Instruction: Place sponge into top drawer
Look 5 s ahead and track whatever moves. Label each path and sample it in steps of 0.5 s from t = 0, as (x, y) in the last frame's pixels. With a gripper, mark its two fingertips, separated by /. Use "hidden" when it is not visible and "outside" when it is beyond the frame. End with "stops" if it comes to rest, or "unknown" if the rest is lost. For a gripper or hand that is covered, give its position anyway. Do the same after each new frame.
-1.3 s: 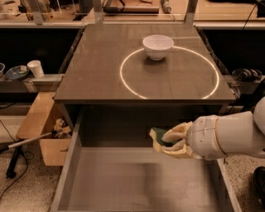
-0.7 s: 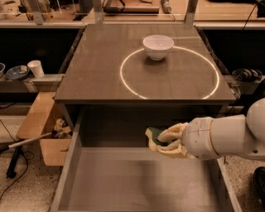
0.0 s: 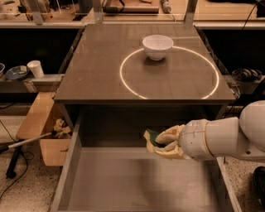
green and yellow sponge: (158, 142) (157, 143) (155, 144) (154, 147) (152, 149) (152, 150) (152, 152) (152, 153) (152, 154) (152, 153) (148, 162)
white robot gripper with yellow fingers: (156, 140)/(154, 149) (154, 141)/(153, 150) (153, 143)/(152, 151) (151, 145)/(151, 154) (149, 147)/(149, 156) (149, 148)/(149, 156) (149, 150)/(149, 158) (149, 151)/(149, 159) (149, 152)/(148, 159) (149, 151)/(148, 159) (154, 138)/(150, 173)

